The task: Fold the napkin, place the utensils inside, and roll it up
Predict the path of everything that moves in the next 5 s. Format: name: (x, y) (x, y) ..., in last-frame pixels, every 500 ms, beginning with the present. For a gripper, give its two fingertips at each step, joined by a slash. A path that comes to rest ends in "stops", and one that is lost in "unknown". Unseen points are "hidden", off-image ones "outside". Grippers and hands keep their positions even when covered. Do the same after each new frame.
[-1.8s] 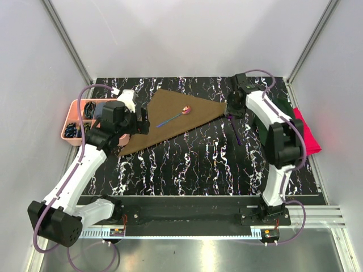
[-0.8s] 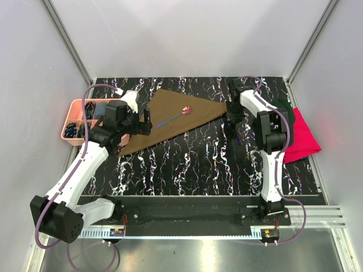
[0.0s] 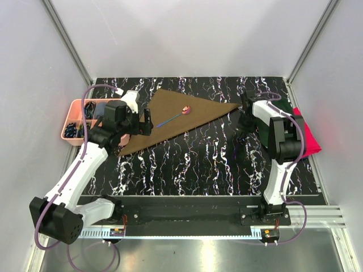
purple spoon: (238, 142) (212, 143) (183, 134) (179, 127) (178, 125) stops
robot's left gripper: (134, 123)/(153, 125) (135, 122)/(154, 125) (134, 122)/(154, 125) (135, 122)/(154, 125) (136, 123)/(155, 125) (137, 123)/(156, 126) (137, 123)/(156, 126) (137, 123)/(156, 126) (140, 124)/(158, 128) stops
robot's right gripper: (239, 137)/(239, 137) (214, 136)/(214, 136) (186, 127)/(186, 127) (180, 121)/(180, 121) (180, 123)/(180, 123) (179, 122)/(179, 122) (180, 122)/(180, 122) (179, 118)/(182, 122) (215, 96)/(220, 102) (234, 109)/(238, 114) (235, 107)/(238, 111)

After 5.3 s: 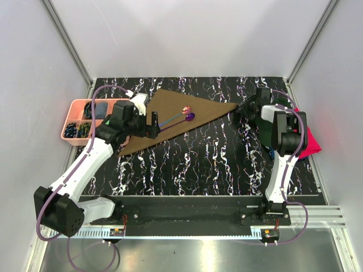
brown napkin: (173, 117) (173, 117) (173, 117) (173, 117) (173, 117) (173, 117) (174, 117) (181, 117) (187, 116) (183, 117) (181, 118)
purple spoon: (178, 122) (178, 122) (178, 122) (178, 122) (178, 122) (178, 122) (178, 123) (186, 122) (194, 122) stops
iridescent blue-handled utensil: (175, 116) (175, 116) (175, 116) (175, 116) (175, 116) (175, 116) (176, 117) (184, 116) (192, 115) stops
robot's right gripper: (236, 105)/(239, 110) (235, 103)/(238, 109) (235, 105)/(238, 112) (235, 104)/(238, 111) (234, 104)/(237, 109) (235, 107)/(236, 108) (236, 108)/(236, 108) (249, 106)/(249, 106) (240, 99)/(240, 99) (204, 105)/(204, 105) (186, 111)/(186, 111)

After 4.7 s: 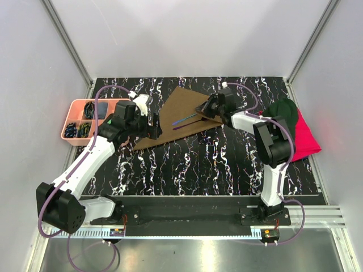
robot's left gripper: (144, 128)/(162, 131) (144, 128)/(162, 131) (144, 128)/(162, 131) (144, 128)/(162, 131) (142, 131)/(160, 132) (131, 157)/(139, 150) (130, 156)/(137, 149) (131, 157)/(139, 150) stops
robot's right gripper: (196, 109)/(196, 109) (183, 112)/(183, 112) (181, 115)/(181, 115) (177, 120)/(182, 123) (177, 112)/(184, 114) (186, 119)/(194, 120) (205, 116)/(213, 119) (215, 121)/(221, 124) (214, 123)/(218, 126) (215, 122)/(220, 125) (214, 123)/(216, 125)

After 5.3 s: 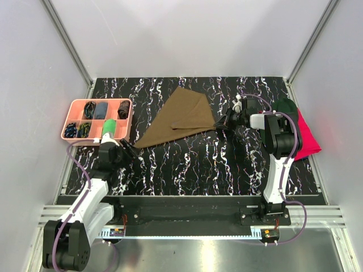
brown napkin: (179, 118) (193, 124) (204, 130) (207, 129) (207, 129) (207, 129) (206, 129) (206, 129) (206, 129) (203, 130) (201, 130)
iridescent blue-handled utensil: (192, 116) (201, 126) (208, 134) stops
robot's left gripper: (131, 156)/(140, 150) (141, 150)/(149, 146) (172, 141)/(180, 140) (182, 143)/(190, 142) (184, 142)/(192, 141) (185, 141)/(192, 140) (185, 139)/(190, 138) (188, 140)/(188, 140) (186, 142)/(186, 142) (177, 141)/(186, 139) (149, 138)/(157, 133)
robot's right gripper: (215, 126)/(215, 126) (223, 142)/(223, 142) (230, 152)/(230, 152) (228, 150)/(233, 154) stops

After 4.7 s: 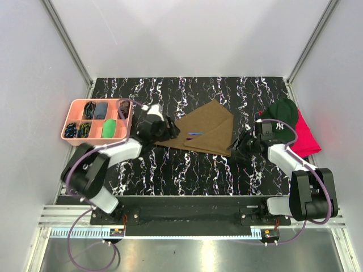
brown napkin: (202, 130) (201, 130) (201, 130) (201, 130) (201, 130) (206, 129) (210, 129) stops
robot's left gripper: (167, 133)/(179, 130) (146, 145)/(153, 140) (145, 146)/(150, 140) (146, 143)/(148, 139) (148, 140)/(148, 140) (183, 127)/(183, 127) (211, 141)/(211, 141) (219, 144)/(219, 144) (223, 148)/(223, 148) stops

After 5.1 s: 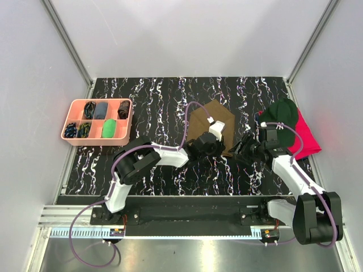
brown napkin: (211, 129) (211, 129) (211, 129) (211, 129) (211, 130) (212, 138) (211, 146) stops
robot's left gripper: (223, 146)/(225, 147) (218, 145)/(231, 152) (185, 130)/(200, 132) (170, 143)/(184, 141) (169, 145)/(182, 143) (167, 153)/(179, 151) (166, 157)/(176, 155) (175, 150)/(182, 148) (178, 151)/(182, 150) (181, 154)/(181, 153) (181, 155)/(181, 155)
robot's right gripper: (229, 151)/(236, 157) (232, 146)/(240, 154) (229, 145)/(240, 153) (227, 149)/(236, 155) (229, 153)/(231, 155) (222, 165)/(222, 165) (213, 177)/(213, 177) (214, 178)/(214, 179) (213, 178)/(214, 178) (215, 177)/(216, 178) (213, 152)/(223, 155)

